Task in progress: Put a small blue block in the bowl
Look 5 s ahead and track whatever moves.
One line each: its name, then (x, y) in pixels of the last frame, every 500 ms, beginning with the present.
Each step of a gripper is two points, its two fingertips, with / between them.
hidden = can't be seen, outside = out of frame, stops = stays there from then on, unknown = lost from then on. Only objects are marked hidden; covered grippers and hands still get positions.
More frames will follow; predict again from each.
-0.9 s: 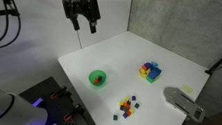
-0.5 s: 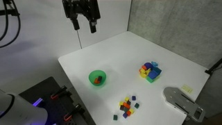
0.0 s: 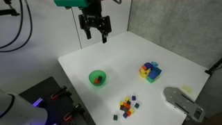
small dark blue block: (134, 98) (134, 98) (134, 98) (134, 98) (134, 98) (134, 98) (134, 98) (134, 98) (134, 98) (133, 98) (131, 91)
gripper: (104, 43)/(90, 39) (113, 59)/(101, 54) (121, 77)/(110, 71) (128, 89)/(117, 83) (132, 89)/(121, 83) (131, 90)/(121, 84) (134, 92)/(123, 87) (137, 95)/(127, 90) (137, 99)/(127, 93) (135, 100)/(129, 96) (133, 92)/(130, 90)

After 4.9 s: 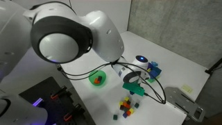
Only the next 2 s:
small dark blue block: (132, 93) (123, 81) (108, 73) (99, 79) (101, 81)
gripper: (134, 93)/(130, 92) (125, 81)/(122, 80) (111, 74)/(107, 73) (101, 70)/(96, 67) (108, 66)/(98, 61)

